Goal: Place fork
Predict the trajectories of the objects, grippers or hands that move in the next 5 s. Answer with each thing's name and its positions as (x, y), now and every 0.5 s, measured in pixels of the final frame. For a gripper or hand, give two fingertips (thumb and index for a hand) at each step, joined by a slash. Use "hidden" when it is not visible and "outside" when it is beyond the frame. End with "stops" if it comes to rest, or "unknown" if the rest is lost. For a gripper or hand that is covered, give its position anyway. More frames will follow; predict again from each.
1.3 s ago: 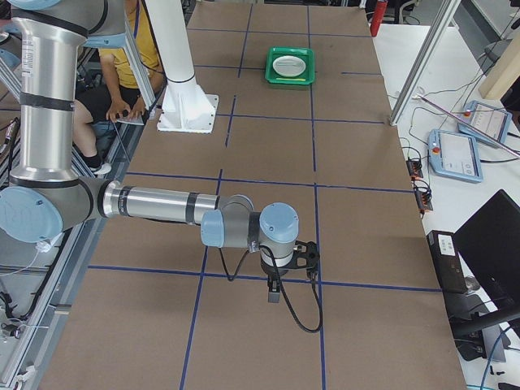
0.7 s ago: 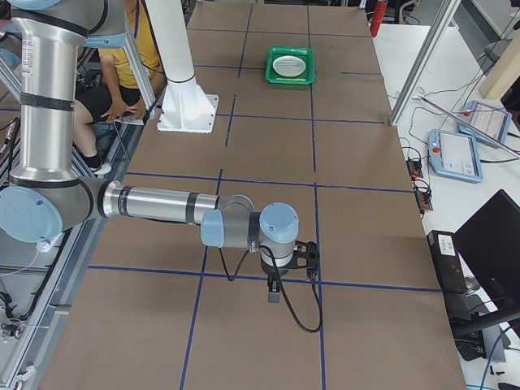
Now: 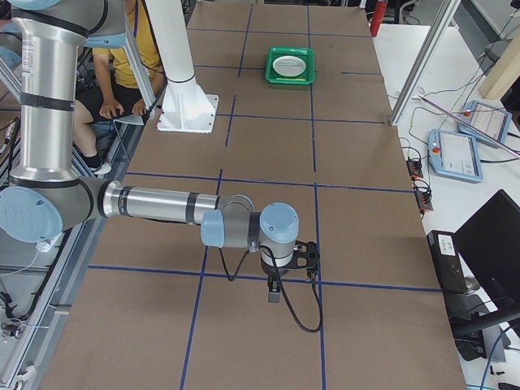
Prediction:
pale plastic fork: (288, 66) (288, 66) (288, 66) (288, 66) (288, 66) (288, 65) (289, 61) (290, 56) (291, 50) stops
hand on the left: (123, 112)/(115, 118) (126, 111)/(118, 118) (129, 109)/(120, 119) (128, 109)/(119, 120) (126, 110)/(118, 121) (125, 112)/(118, 122) (124, 113)/(118, 120) (120, 110)/(114, 115) (113, 103)/(102, 108) (115, 102)/(106, 107) (122, 104)/(116, 109)

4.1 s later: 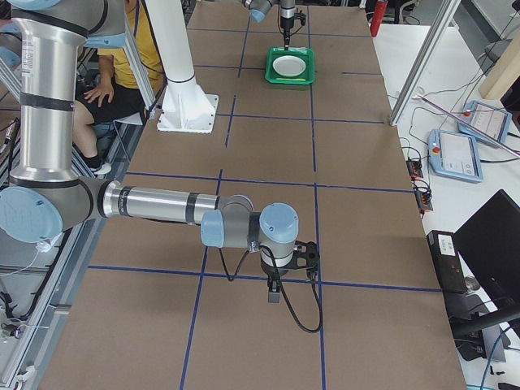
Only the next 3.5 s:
pale plastic fork: (291, 49) (291, 49) (291, 50) (292, 48) (294, 28) (295, 17) hidden hidden
right gripper: (286, 50)/(286, 49) (287, 51)/(287, 49) (287, 51)/(287, 49) (288, 48)/(288, 47) (290, 29)/(290, 27) (291, 18)/(291, 16) outside outside
hand on the left: (110, 101)/(99, 106) (117, 103)/(109, 108) (124, 105)/(119, 110) (129, 106)/(128, 111) stops

